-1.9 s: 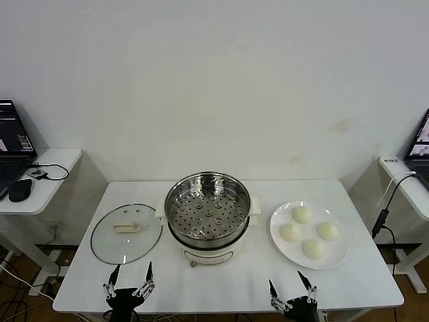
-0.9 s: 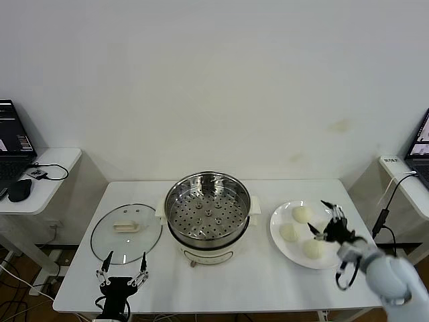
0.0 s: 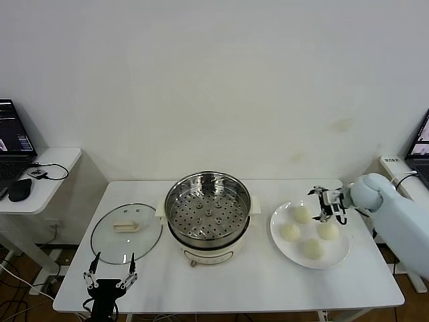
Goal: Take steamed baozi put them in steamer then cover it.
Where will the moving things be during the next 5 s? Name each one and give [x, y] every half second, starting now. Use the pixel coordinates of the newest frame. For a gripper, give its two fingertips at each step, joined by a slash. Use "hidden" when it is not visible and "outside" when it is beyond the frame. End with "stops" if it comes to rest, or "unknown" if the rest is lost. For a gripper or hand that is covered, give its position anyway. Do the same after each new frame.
white steamed baozi: [302, 215] [302, 215] [302, 214] [302, 213] [302, 204] [291, 181] [261, 185] [231, 189] [207, 192] stops
robot's left gripper: [99, 252]/[132, 253] [97, 251]/[129, 252] [95, 252]/[128, 253] [95, 253]/[128, 254] [97, 252]/[130, 253] [100, 250]/[132, 252] [92, 247]/[126, 248] [88, 247]/[122, 247] stops
robot's right gripper: [308, 198]/[312, 220] [303, 202]/[308, 223] [299, 206]/[303, 224] [301, 209]/[304, 223] [302, 197]/[305, 209] [277, 160]/[281, 175] [226, 163]/[233, 178] [201, 187]/[213, 197] [201, 191]/[214, 198] [198, 187]/[218, 199] [214, 170]/[232, 188]

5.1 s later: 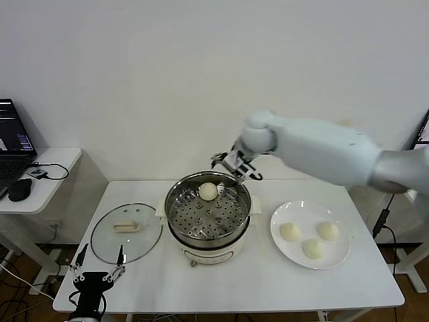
white steamed baozi: [290, 232] [290, 232] [290, 232] [290, 232] [290, 232] [290, 232] [290, 227] [287, 207] [260, 173] [208, 181] [189, 199]
robot's left gripper: [86, 244]/[120, 245] [85, 241]/[118, 242] [81, 242]/[115, 243] [80, 243]/[114, 244] [79, 243]/[113, 244] [78, 243]/[112, 244] [79, 242]/[113, 243] [80, 240]/[114, 242] [80, 237]/[114, 239] [71, 235]/[107, 235] [72, 234]/[107, 234]
robot's right gripper: [224, 166]/[241, 187] [282, 178]/[290, 203] [301, 203]/[307, 227] [299, 218]/[305, 241] [289, 221]/[295, 243] [287, 225]/[291, 241] [288, 224]/[292, 237] [287, 195]/[291, 208] [250, 167]/[253, 182] [204, 178]/[206, 194] [187, 194]/[189, 208]

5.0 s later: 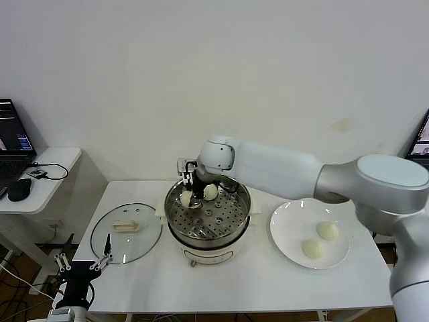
white steamed baozi: [313, 248] [313, 248] [313, 248] [313, 248] [313, 248] [313, 248] [313, 248] [313, 248] [315, 246] [309, 226] [275, 184]
robot's right gripper: [187, 194]/[189, 208] [185, 198]/[186, 214] [204, 181]/[209, 205] [267, 185]/[276, 210] [306, 214]/[315, 240] [319, 228]/[327, 253] [315, 235]/[322, 259] [311, 240]/[317, 261] [313, 243]/[317, 257] [311, 217]/[314, 232] [269, 173]/[272, 189]

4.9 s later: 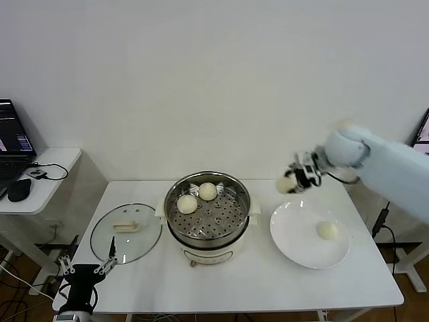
white steamed baozi: [286, 184] [229, 182] [219, 197] [209, 212] [202, 223] stops
robot's left gripper: [76, 236]/[112, 237] [70, 235]/[106, 236] [67, 235]/[104, 235] [69, 236]/[105, 235] [68, 235]/[104, 235] [66, 231]/[102, 231] stops
robot's right gripper: [280, 177]/[283, 192] [223, 179]/[229, 194] [195, 205]/[206, 217] [195, 219]/[210, 228] [192, 214]/[214, 228] [223, 189]/[242, 210] [293, 194]/[303, 218] [327, 210]/[334, 234] [332, 219]/[337, 242] [327, 222]/[331, 242] [327, 223]/[330, 237]

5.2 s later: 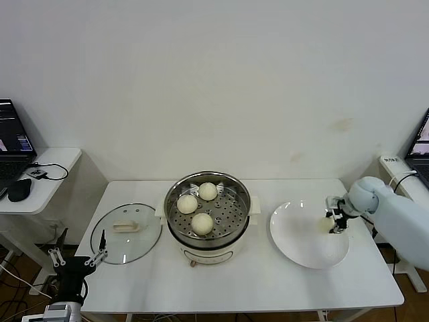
white steamed baozi: [326, 225] [307, 187] [267, 189] [226, 194] [224, 205] stops
robot's left gripper: [66, 229]/[102, 230] [68, 226]/[104, 228] [68, 227]/[104, 228] [65, 229]/[101, 229] [65, 228]/[101, 229] [64, 229]/[100, 229] [65, 228]/[101, 228] [68, 230]/[103, 230] [84, 222]/[113, 232] [106, 216]/[118, 232] [112, 213]/[120, 229]
robot's right gripper: [327, 219]/[330, 233] [307, 180]/[310, 196] [253, 167]/[255, 185] [226, 187]/[227, 204] [227, 198]/[227, 215] [227, 192]/[227, 215] [233, 173]/[228, 198] [257, 154]/[239, 175] [332, 199]/[305, 207] [377, 231]/[345, 232] [386, 245]/[353, 244]

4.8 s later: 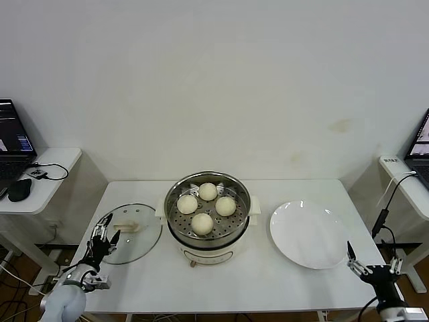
glass lid with cream handle: [127, 233] [127, 233] [127, 233] [126, 233] [122, 232] [109, 228] [105, 220] [131, 212] [157, 204] [180, 199] [200, 201]
robot's left gripper: [111, 213]/[119, 230] [114, 210]/[120, 226] [117, 203]/[122, 220] [119, 202]/[123, 216] [120, 209]/[121, 213] [109, 204]/[110, 206] [81, 189]/[82, 191] [105, 170]/[107, 172] [150, 174]/[151, 176] [172, 171]/[173, 173] [193, 172]/[194, 174]
robot's right gripper: [385, 241]/[352, 241] [387, 248]/[354, 247] [386, 255]/[353, 253] [384, 256]/[351, 255] [379, 255]/[347, 254] [372, 252]/[341, 253] [366, 251]/[335, 253] [360, 252]/[329, 254] [350, 257]/[320, 258] [340, 260]/[311, 262] [336, 261]/[308, 263]

